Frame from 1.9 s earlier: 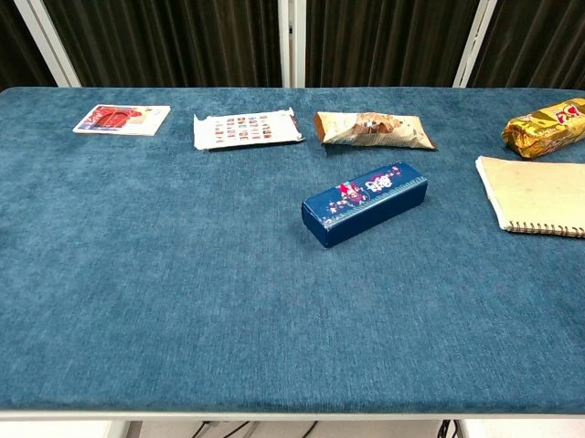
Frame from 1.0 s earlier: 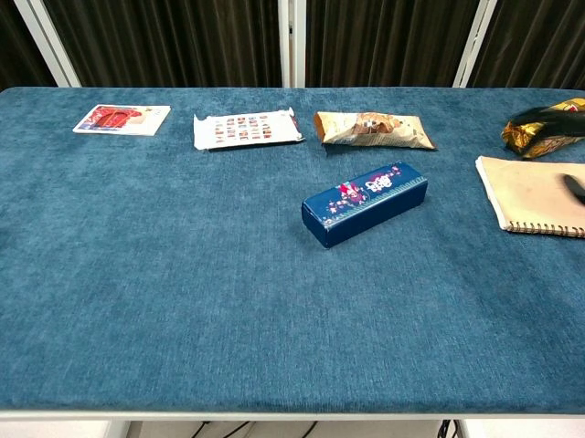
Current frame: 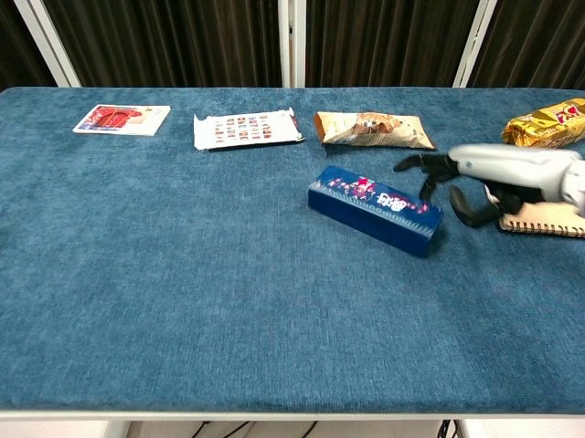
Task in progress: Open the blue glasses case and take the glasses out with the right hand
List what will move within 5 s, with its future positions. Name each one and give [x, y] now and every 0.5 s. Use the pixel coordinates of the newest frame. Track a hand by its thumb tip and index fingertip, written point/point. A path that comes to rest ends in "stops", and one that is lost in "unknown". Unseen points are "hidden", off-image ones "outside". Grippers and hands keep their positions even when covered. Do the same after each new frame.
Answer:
blue glasses case: [375, 209] [332, 214] [324, 211] [322, 211] [322, 211] [320, 205] [320, 197] [320, 190] [317, 184] stops
right robot hand: [453, 189]/[423, 201] [387, 245]/[344, 245] [373, 206]/[335, 166] [343, 214]/[314, 186] [340, 213]/[313, 185] [333, 207]/[310, 181] [328, 194]/[311, 173] [319, 180]/[303, 163] [299, 160]/[280, 133] [322, 152]/[301, 128] [373, 174]/[352, 172]

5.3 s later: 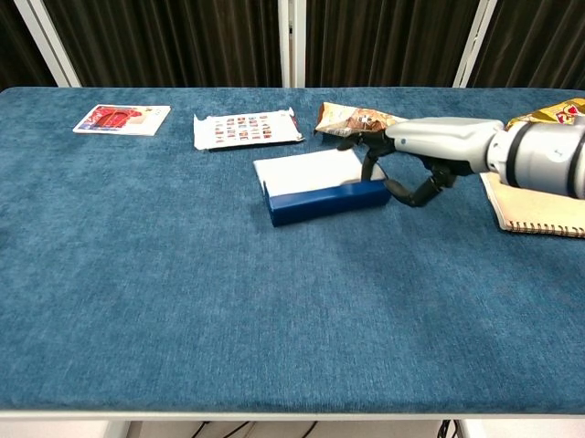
blue glasses case: [322, 184] [314, 226] [303, 251] [317, 260] [335, 272] [335, 273] [333, 260] [328, 220] [327, 181] [323, 191] [323, 196]
wire-rimmed glasses: hidden [275, 239] [275, 239] [291, 241] [312, 244] [312, 244] [311, 231] [311, 195] [325, 176] [347, 244] [347, 244]
right robot hand: [386, 183]/[365, 181] [330, 219]/[305, 217] [277, 210]/[256, 212] [311, 203]/[292, 201] [344, 217]/[323, 206] [315, 227]/[294, 214] [315, 214]/[294, 206] [314, 178]/[296, 169] [319, 139]/[302, 127] [310, 155]/[294, 136] [328, 200]/[306, 171]

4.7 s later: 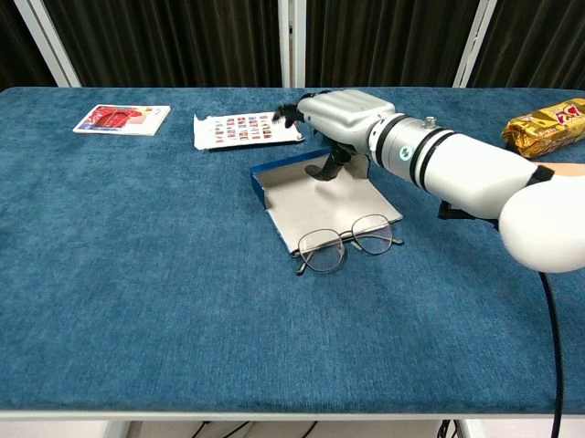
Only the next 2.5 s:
wire-rimmed glasses: [347, 244] [347, 244] [347, 244] [334, 235] [248, 271] [245, 286]
right robot hand: [307, 169]/[288, 127] [346, 227]/[323, 209] [352, 244]/[334, 234] [337, 233]/[332, 229] [253, 264]/[247, 261] [355, 194]/[294, 120]

